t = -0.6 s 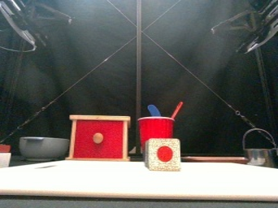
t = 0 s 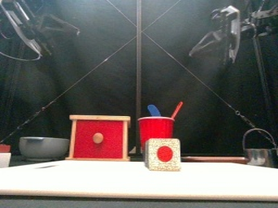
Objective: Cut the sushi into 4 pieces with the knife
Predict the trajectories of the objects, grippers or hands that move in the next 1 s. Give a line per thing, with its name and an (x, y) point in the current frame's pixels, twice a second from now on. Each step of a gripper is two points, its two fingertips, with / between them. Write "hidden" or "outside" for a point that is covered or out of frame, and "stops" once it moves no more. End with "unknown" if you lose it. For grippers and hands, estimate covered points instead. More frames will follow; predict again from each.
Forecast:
right gripper: (190, 55)/(224, 64) (184, 79)/(204, 73) (179, 100)/(171, 87)

